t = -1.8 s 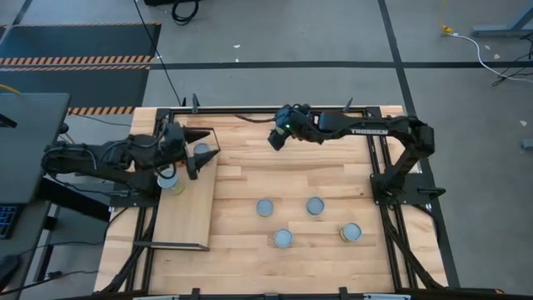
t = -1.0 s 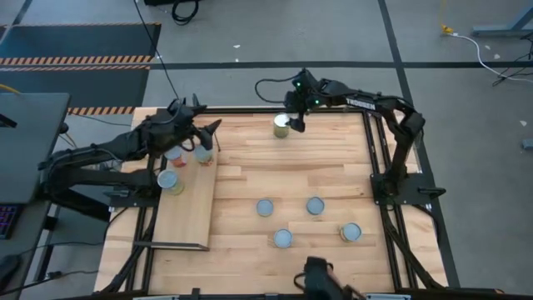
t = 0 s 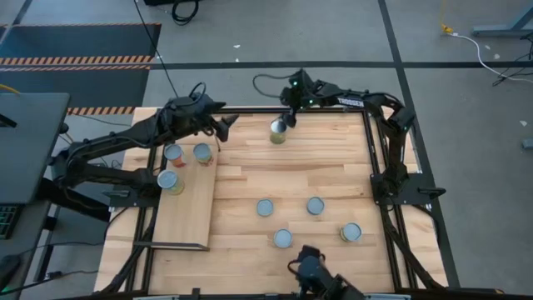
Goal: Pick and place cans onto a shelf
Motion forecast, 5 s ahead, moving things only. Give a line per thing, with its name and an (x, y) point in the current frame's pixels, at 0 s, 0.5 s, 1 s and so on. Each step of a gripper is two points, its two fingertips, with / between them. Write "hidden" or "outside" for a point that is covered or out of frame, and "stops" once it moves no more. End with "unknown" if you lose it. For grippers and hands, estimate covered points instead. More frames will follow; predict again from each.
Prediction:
green-labelled can: (278, 132) (263, 169) (257, 190) (256, 193) (256, 193) (256, 193) (258, 193) (258, 193) hidden (202, 178) (200, 178)
robot's left gripper: (227, 105)/(239, 117) (226, 142)/(231, 158) (228, 169)/(231, 186) (249, 177)/(255, 192) (248, 193)/(252, 201) (242, 184)/(247, 204) (255, 181)/(261, 200) (260, 183)/(265, 200) (242, 170)/(249, 187) (200, 170)/(208, 185) (195, 171)/(207, 184)
robot's right gripper: (278, 118)/(284, 103) (263, 156)/(267, 139) (274, 187)/(278, 168) (303, 187)/(307, 166) (307, 165)/(313, 143) (307, 161)/(314, 139) (306, 157)/(314, 136) (306, 159)/(314, 139) (306, 167)/(313, 147) (301, 175)/(307, 154) (288, 162)/(296, 143)

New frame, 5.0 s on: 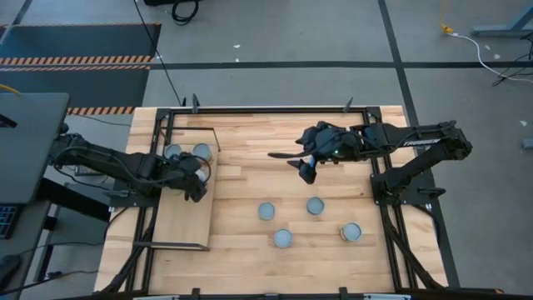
robot's left gripper: (195, 171)/(207, 184) (196, 172)/(206, 186) (195, 173)/(206, 189) (190, 145)/(206, 159) (202, 147)/(203, 148) (201, 150)/(201, 151) (201, 150)/(202, 150) (206, 159)/(206, 159) (234, 180)/(234, 180) (236, 205)/(236, 206) (244, 243)/(244, 244)
robot's right gripper: (288, 162)/(296, 143) (287, 159)/(295, 140) (286, 157)/(295, 138) (283, 154)/(292, 136) (280, 144)/(290, 128) (281, 145)/(290, 128) (281, 145)/(290, 128) (286, 154)/(293, 135) (293, 213)/(289, 192) (300, 243)/(297, 223) (278, 249)/(280, 228)

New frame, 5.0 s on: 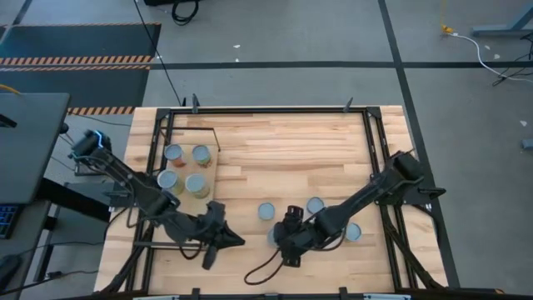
silver-topped can: (277, 238) (277, 238) (277, 238) (278, 238) (279, 243) (279, 245) (279, 247) (279, 249) (276, 241) (229, 218) (198, 208)
robot's left gripper: (244, 243)/(244, 244) (259, 230)/(259, 237) (270, 226)/(270, 249) (277, 225)/(279, 247) (279, 226)/(280, 249) (279, 228)/(281, 251) (280, 231)/(282, 254) (281, 237)/(282, 260) (280, 233)/(282, 249) (222, 207)/(235, 217) (188, 203)/(204, 208)
robot's right gripper: (278, 249)/(280, 228) (297, 228)/(303, 207) (299, 223)/(305, 203) (297, 223)/(303, 203) (296, 221)/(302, 200) (294, 217)/(299, 196) (294, 216)/(299, 196) (293, 214)/(299, 194) (292, 213)/(298, 192) (288, 200)/(295, 181) (287, 200)/(294, 181)

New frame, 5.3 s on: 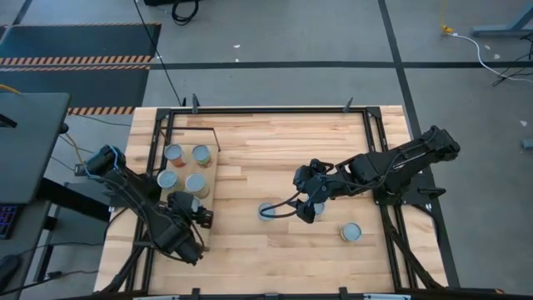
yellow-green-labelled can: (351, 232) (351, 232) (351, 232) (351, 232) (351, 232) (351, 232) (351, 232) (351, 232) (351, 232) (347, 232) (306, 228)
robot's left gripper: (185, 203)/(201, 206) (186, 203)/(204, 206) (182, 207)/(202, 210) (181, 209)/(199, 211) (194, 206)/(195, 206) (197, 213)/(197, 213) (193, 212)/(193, 212) (194, 211)/(194, 212) (217, 201)/(218, 202) (264, 210)/(267, 217) (272, 214)/(275, 227)
robot's right gripper: (288, 204)/(294, 184) (289, 206)/(295, 187) (289, 207)/(295, 188) (289, 207)/(295, 188) (288, 206)/(295, 186) (288, 206)/(295, 187) (288, 206)/(295, 187) (292, 207)/(298, 186) (363, 228)/(363, 207) (370, 238)/(371, 218) (307, 236)/(311, 220)

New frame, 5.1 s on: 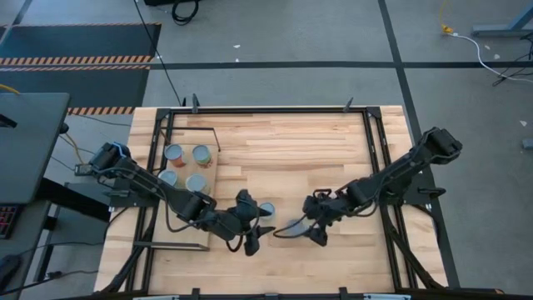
yellow-green-labelled can: (297, 227) (294, 229) (294, 229) (294, 229) (294, 229) (294, 229) (293, 229) (278, 228) (217, 223) (179, 210) (174, 209)
robot's left gripper: (271, 215)/(275, 228) (273, 226)/(275, 248) (284, 214)/(288, 234) (287, 219)/(290, 237) (291, 217)/(295, 238) (295, 215)/(298, 238) (296, 216)/(298, 237) (288, 221)/(290, 238) (216, 216)/(216, 236) (176, 197)/(180, 215) (174, 206)/(176, 221)
robot's right gripper: (305, 237)/(309, 220) (309, 250)/(312, 233) (317, 250)/(321, 232) (316, 248)/(320, 230) (314, 246)/(318, 228) (311, 245)/(316, 227) (311, 244)/(316, 227) (311, 244)/(317, 228) (306, 244)/(312, 228) (302, 242)/(310, 227) (296, 230)/(305, 218)

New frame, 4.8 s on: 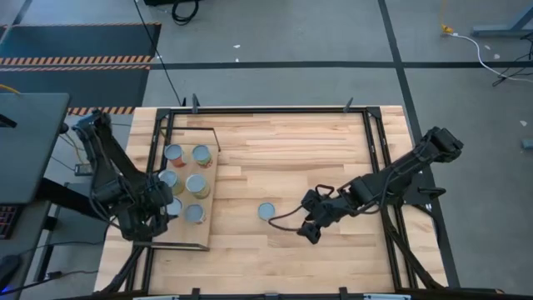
robot's left gripper: (174, 200)/(177, 216) (173, 205)/(176, 220) (173, 204)/(176, 221) (171, 207)/(173, 222) (168, 207)/(170, 226) (165, 210)/(168, 225) (159, 205)/(163, 220) (160, 206)/(165, 221) (160, 206)/(166, 224) (160, 208)/(167, 225) (154, 206)/(161, 223)
robot's right gripper: (298, 234)/(306, 221) (297, 233)/(306, 221) (296, 232)/(305, 220) (298, 235)/(306, 221) (300, 238)/(307, 223) (302, 241)/(309, 227) (301, 243)/(308, 229) (301, 243)/(308, 229) (300, 242)/(305, 226) (299, 243)/(302, 226) (292, 236)/(292, 216)

